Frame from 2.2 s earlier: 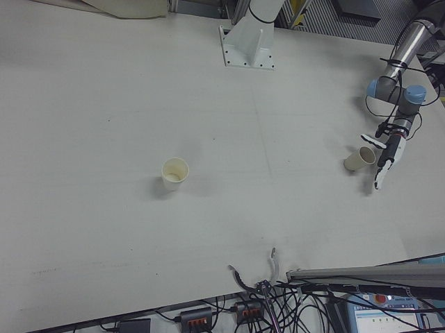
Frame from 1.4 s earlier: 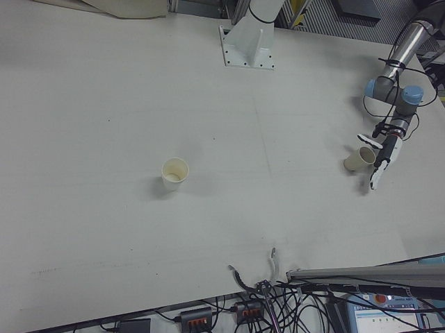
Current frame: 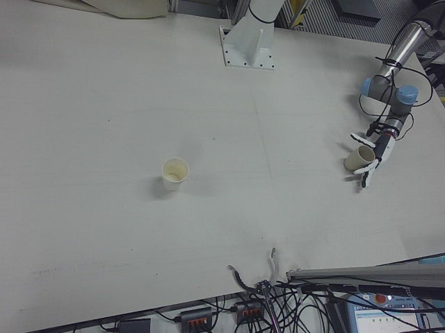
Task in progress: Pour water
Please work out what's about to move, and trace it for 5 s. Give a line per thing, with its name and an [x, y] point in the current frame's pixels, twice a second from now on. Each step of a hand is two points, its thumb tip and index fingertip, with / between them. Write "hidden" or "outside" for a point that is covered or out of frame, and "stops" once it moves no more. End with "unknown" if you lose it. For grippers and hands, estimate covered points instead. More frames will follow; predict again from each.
paper cup: [359, 158] [360, 157] [363, 152] [367, 148] [370, 143] [373, 139] [375, 134] stops
left robot hand: outside outside outside outside outside outside [118, 155]/[75, 227] [138, 149]/[103, 215] [133, 153]/[88, 212] [145, 154]/[106, 208] [156, 154]/[124, 204]
right robot hand: [351, 135]/[355, 173] [350, 139]/[354, 164] [355, 138]/[358, 159] [360, 136]/[361, 154] [363, 133]/[365, 149] [366, 128]/[367, 145] [369, 123]/[370, 141] stops

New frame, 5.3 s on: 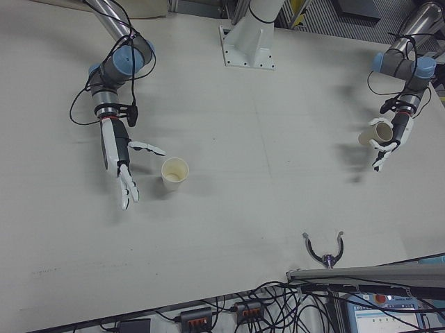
left robot hand: [164, 154]/[136, 201] [172, 154]/[147, 200] [180, 154]/[158, 199] [187, 155]/[169, 198] [186, 156]/[169, 199] [186, 158]/[168, 199] [187, 158]/[172, 194] [189, 158]/[179, 184] [189, 158]/[181, 180] [187, 159]/[178, 181] [186, 159]/[177, 181]

